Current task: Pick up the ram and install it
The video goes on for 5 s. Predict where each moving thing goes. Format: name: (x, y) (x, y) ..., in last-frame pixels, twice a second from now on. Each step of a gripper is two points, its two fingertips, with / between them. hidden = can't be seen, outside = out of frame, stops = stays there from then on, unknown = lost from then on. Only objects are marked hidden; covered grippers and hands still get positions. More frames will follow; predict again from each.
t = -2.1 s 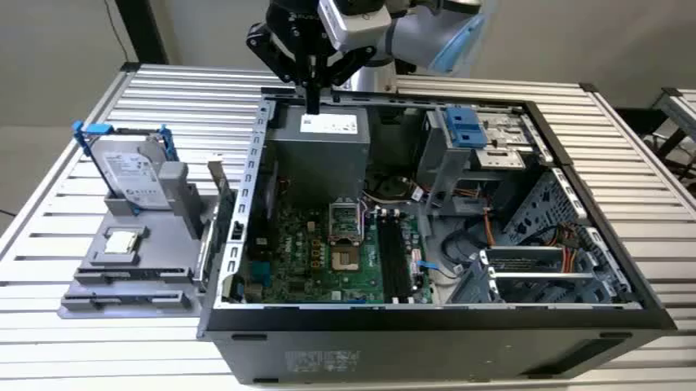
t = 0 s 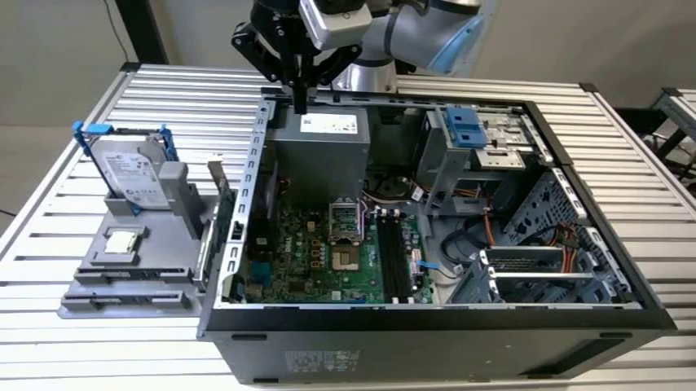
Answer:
gripper: (300, 109)/(300, 109) (291, 108)/(291, 108) (282, 108)/(282, 108) (272, 108)/(272, 108) (259, 108)/(259, 108) (249, 107)/(249, 107) (242, 107)/(242, 107) (232, 107)/(232, 107) (222, 106)/(222, 106) (212, 106)/(212, 106) (202, 106)/(202, 106)

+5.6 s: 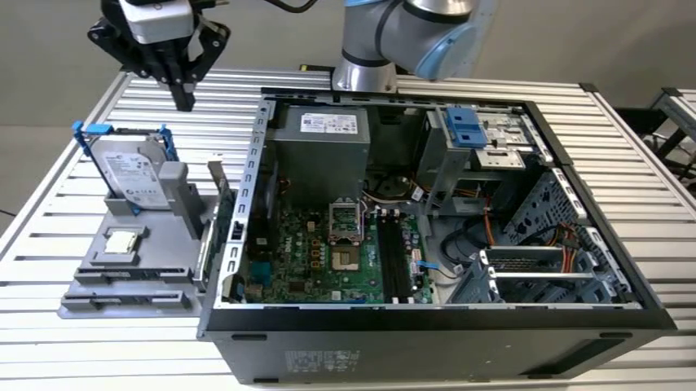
gripper: (187, 105)/(187, 105) (174, 105)/(174, 105) (158, 104)/(158, 104) (141, 104)/(141, 104) (123, 103)/(123, 103) (107, 103)/(107, 103) (99, 103)/(99, 103) (96, 108)/(96, 108) (90, 123)/(90, 123) (83, 142)/(83, 142) (76, 158)/(76, 158)

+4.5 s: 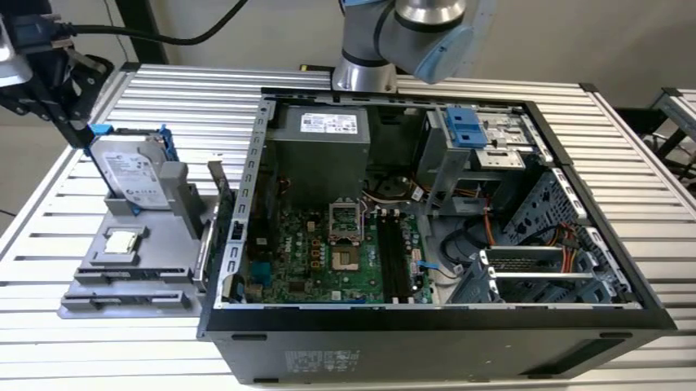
gripper: (83, 142)/(83, 142) (76, 158)/(76, 158) (72, 164)/(72, 164) (69, 168)/(69, 168) (63, 169)/(63, 169) (57, 169)/(57, 169) (53, 174)/(53, 174) (54, 178)/(54, 178) stops

